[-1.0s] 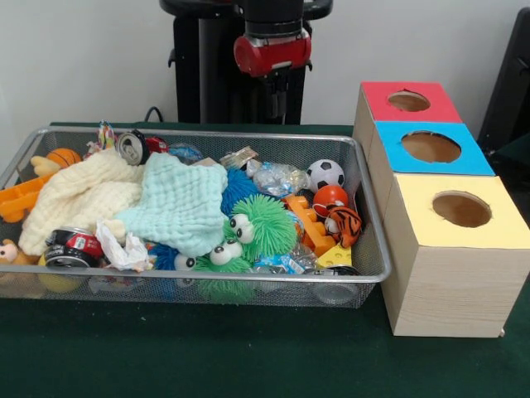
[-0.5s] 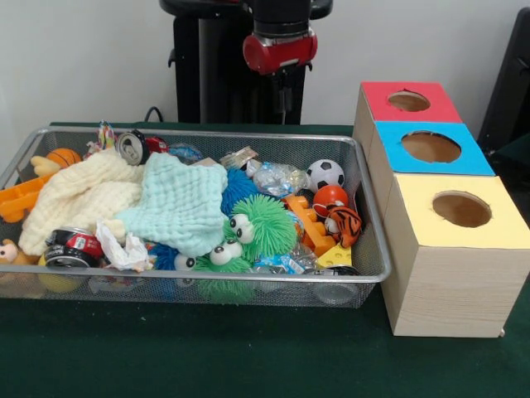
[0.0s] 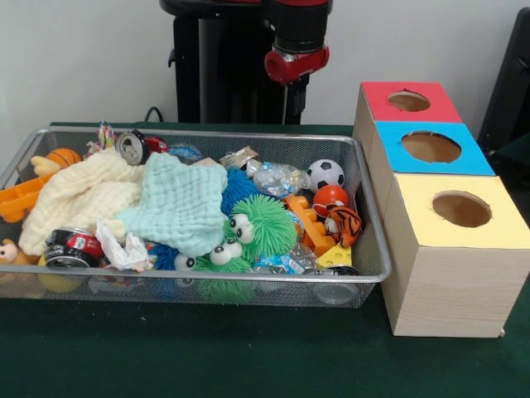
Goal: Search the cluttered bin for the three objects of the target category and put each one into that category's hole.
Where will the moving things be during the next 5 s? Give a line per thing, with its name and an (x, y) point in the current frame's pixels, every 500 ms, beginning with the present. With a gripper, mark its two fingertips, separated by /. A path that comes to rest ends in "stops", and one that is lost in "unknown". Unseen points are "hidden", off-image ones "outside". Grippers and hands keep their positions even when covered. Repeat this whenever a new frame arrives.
gripper: (296, 112)/(296, 112) (298, 111)/(283, 118) (289, 109)/(272, 116) (286, 110)/(270, 117) (284, 120)/(268, 127) (281, 133)/(266, 141) (283, 144)/(268, 151) (278, 152)/(264, 159) (271, 157)/(254, 164) stops

